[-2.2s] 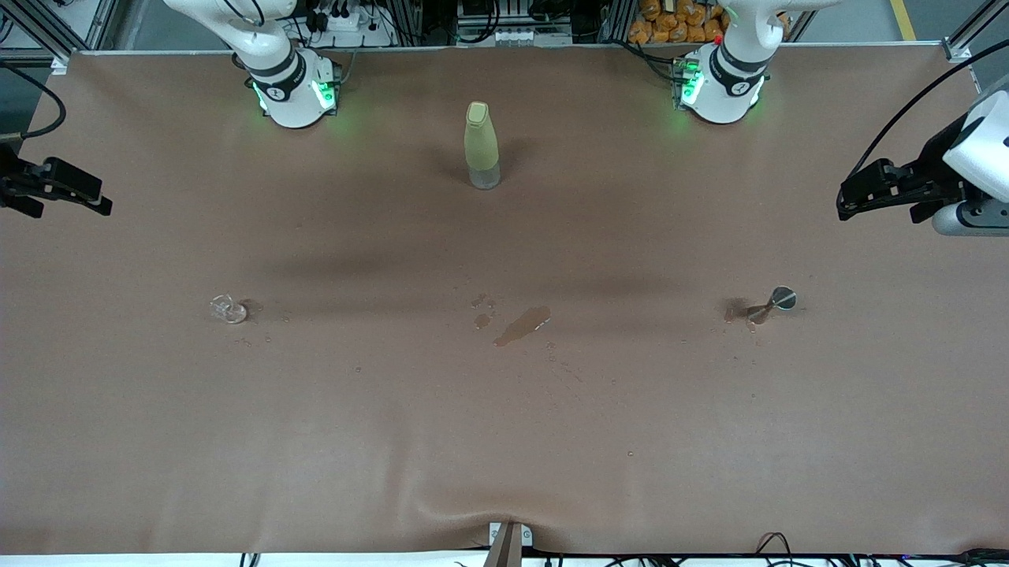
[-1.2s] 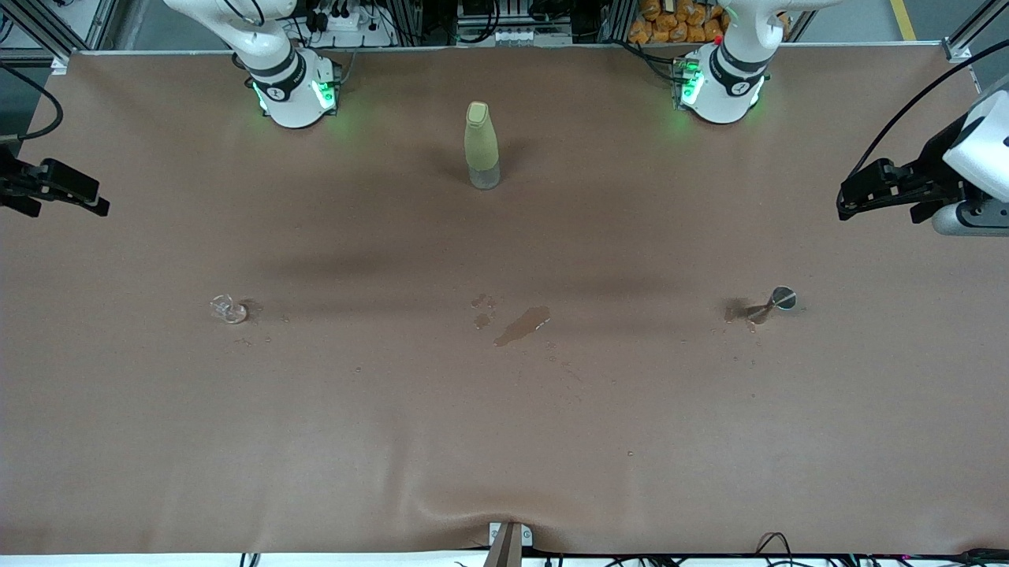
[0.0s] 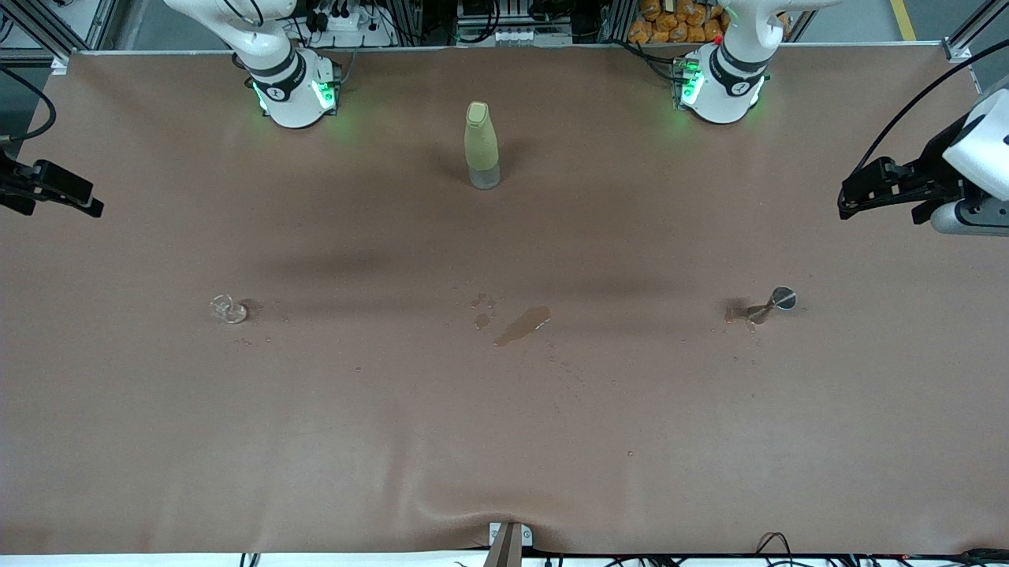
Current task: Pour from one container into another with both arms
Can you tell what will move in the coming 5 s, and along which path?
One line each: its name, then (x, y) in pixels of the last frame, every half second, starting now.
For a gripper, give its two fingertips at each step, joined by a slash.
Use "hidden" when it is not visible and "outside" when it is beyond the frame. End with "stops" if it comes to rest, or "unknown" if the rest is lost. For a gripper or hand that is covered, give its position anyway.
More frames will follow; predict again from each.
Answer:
robot's left gripper: (844, 214)/(911, 218) (868, 215)/(934, 220) (902, 214)/(971, 222) (926, 217)/(992, 231) (931, 229)/(984, 253) (926, 266)/(966, 295) (917, 278)/(943, 315) (884, 293)/(899, 336) (832, 306)/(841, 349) (805, 302)/(810, 345) (787, 294)/(792, 336)
robot's right gripper: (37, 206)/(100, 208) (37, 206)/(100, 208) (36, 206)/(100, 208) (25, 204)/(89, 208) outside/(56, 199) outside/(9, 175) outside outside outside/(13, 211) (74, 297)/(83, 250) (136, 315)/(142, 274)

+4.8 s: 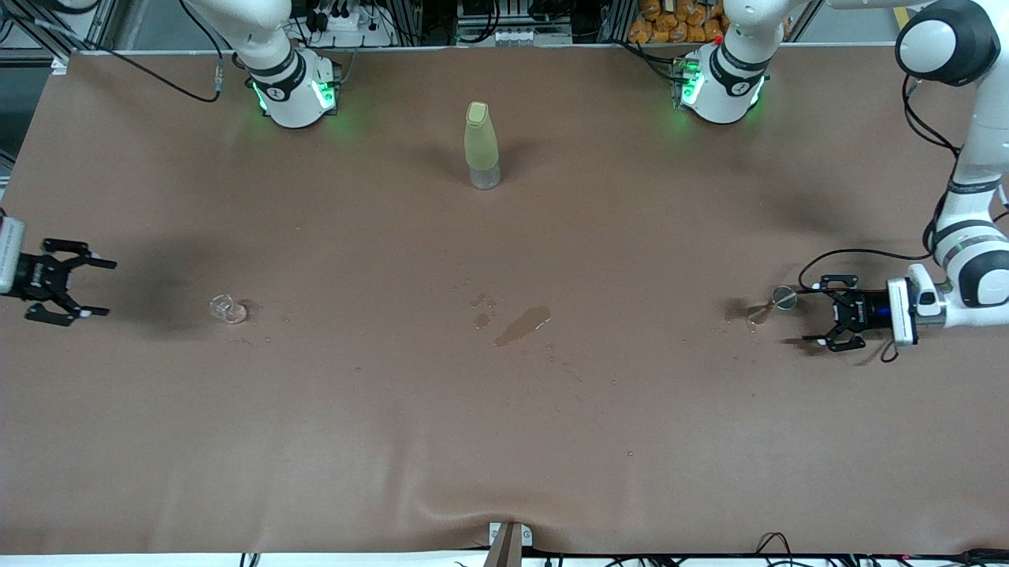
metal jigger: (772, 306) (772, 306) (772, 306) (772, 306) (772, 306) (776, 311) (782, 318) (779, 327) (764, 333) (702, 335) (653, 348)
robot's left gripper: (799, 295)/(804, 337) (783, 294)/(788, 336) (771, 292)/(775, 330) (766, 296)/(768, 325) (764, 297)/(766, 322) (763, 304)/(764, 316) (765, 310)/(766, 320) (764, 330)/(766, 340) (751, 331)/(753, 341) (687, 334)/(688, 344) (638, 346)/(640, 357)
robot's right gripper: (108, 308)/(115, 265) (157, 315)/(163, 276) (185, 313)/(193, 276) (199, 320)/(212, 283) (199, 326)/(214, 290) (212, 331)/(227, 294) (227, 336)/(240, 299) (237, 338)/(249, 303) (251, 326)/(254, 318) (263, 327)/(264, 320) (254, 327)/(256, 320)

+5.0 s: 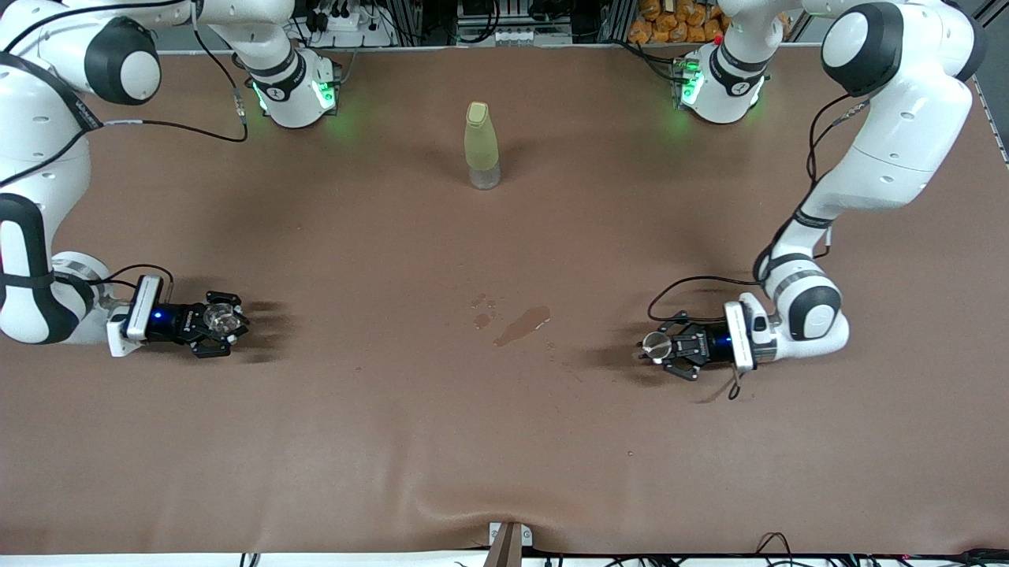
small clear glass: (222, 320) (224, 309) (242, 296) (271, 283) (300, 269) (336, 262) (378, 259) (421, 256) (451, 256) (460, 260) (470, 261)
metal jigger: (654, 348) (597, 350) (556, 345) (527, 334) (498, 323) (484, 314) (481, 307) stops
robot's left gripper: (639, 346)/(640, 356) (583, 356)/(585, 366) (538, 346)/(541, 356) (502, 337)/(505, 346) (481, 320)/(484, 329) (472, 314)/(474, 323) (466, 305)/(467, 314) stops
robot's right gripper: (254, 327)/(256, 320) (271, 310)/(271, 303) (270, 291)/(270, 282) (301, 274)/(301, 265) (329, 267)/(330, 258) (381, 267)/(382, 258) (421, 266)/(422, 257) (461, 265)/(462, 257) (492, 262)/(494, 254) (496, 268)/(497, 260) (507, 270)/(509, 263)

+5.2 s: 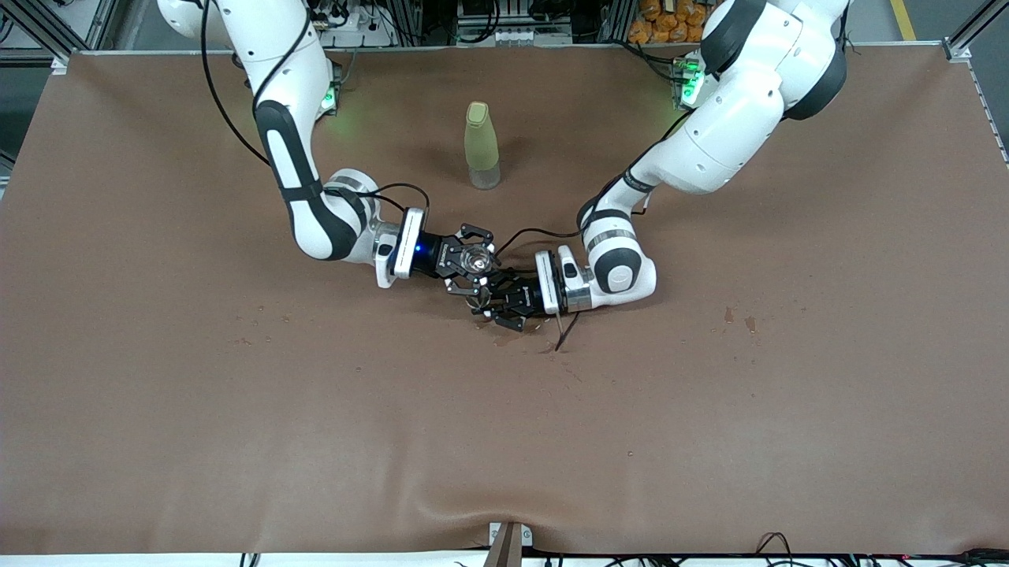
small clear glass: (475, 261) (478, 263) (477, 264) (476, 264) (478, 262) (481, 256) (482, 253) (483, 252) (485, 251) (488, 248) (491, 246)
robot's right gripper: (511, 270)/(512, 262) (513, 273)/(514, 265) (514, 273)/(515, 265) (515, 272)/(517, 264) (516, 265)/(517, 258) (519, 257)/(520, 249) (519, 252)/(520, 246) (520, 250)/(520, 244) (522, 247)/(523, 241) (526, 240)/(527, 235) (530, 235)/(530, 231)

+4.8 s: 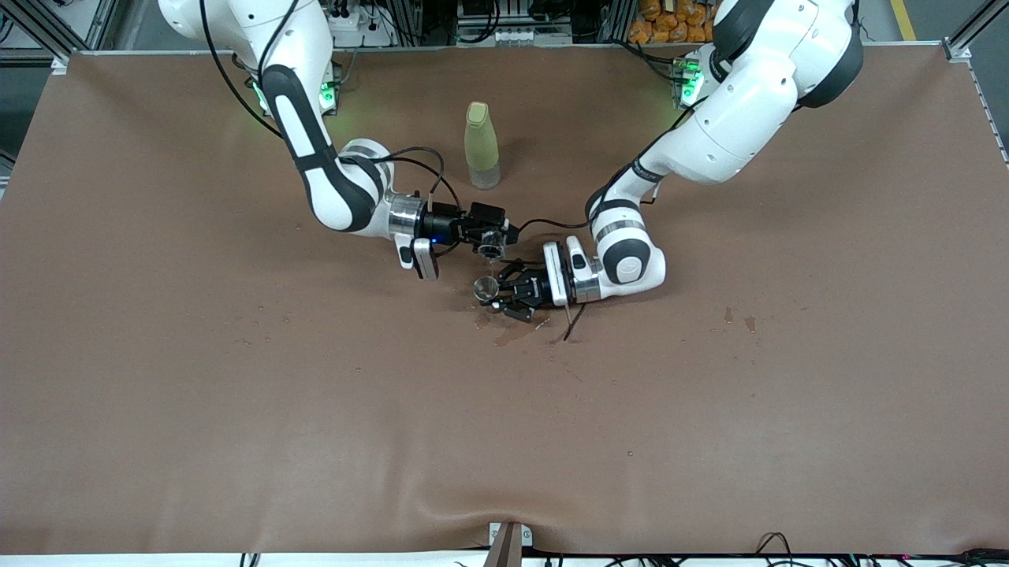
small clear glass: (490, 246) (492, 246) (492, 246) (492, 247) (492, 247) (489, 247) (439, 248) (390, 249) (318, 252) (259, 255) (240, 264)
metal jigger: (487, 293) (491, 289) (493, 282) (492, 280) (495, 279) (496, 278) (511, 287) (525, 297) (579, 311) (684, 303) (754, 296)
robot's left gripper: (478, 294)/(479, 303) (484, 290)/(485, 299) (485, 282)/(486, 291) (484, 281)/(485, 290) (486, 279)/(487, 289) (486, 277)/(487, 286) (486, 276)/(488, 285) (504, 293)/(506, 302) (564, 315)/(566, 325) (669, 305)/(672, 315) (749, 292)/(751, 302)
robot's right gripper: (530, 236)/(530, 231) (530, 234)/(530, 231) (530, 235)/(530, 231) (530, 234)/(530, 231) (530, 234)/(530, 232) (529, 236)/(529, 235) (519, 231)/(520, 226) (447, 235)/(446, 227) (361, 248)/(360, 238) (295, 260)/(296, 251) (272, 273)/(273, 266)

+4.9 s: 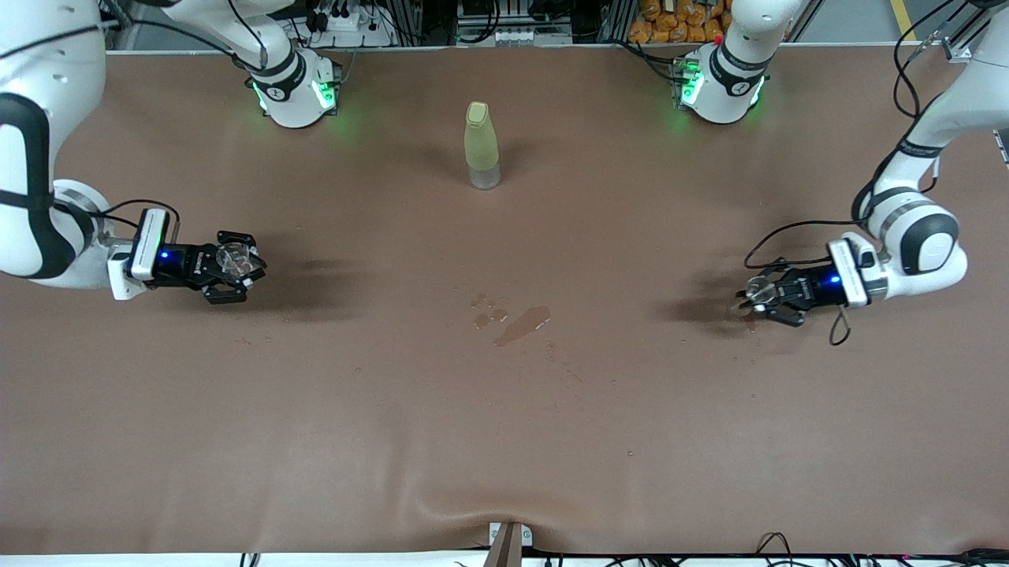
small clear glass: (238, 261) (249, 278) (259, 296) (267, 306) stops
robot's left gripper: (737, 296)/(740, 306) (761, 292)/(764, 301) (743, 295)/(745, 305) (749, 300)/(751, 309) (749, 300)/(751, 309) (749, 289)/(756, 318) (771, 284)/(781, 325) (814, 290)/(822, 332) (864, 292)/(874, 336) (900, 279)/(922, 317) (916, 275)/(960, 303)
robot's right gripper: (274, 270)/(275, 263) (271, 289)/(272, 282) (287, 304)/(287, 297) (293, 314)/(294, 308) (299, 315)/(299, 309) (280, 331)/(284, 297) (233, 333)/(237, 293) (181, 331)/(184, 289) (113, 317)/(123, 271) (44, 279)/(75, 235) (33, 251)/(80, 213)

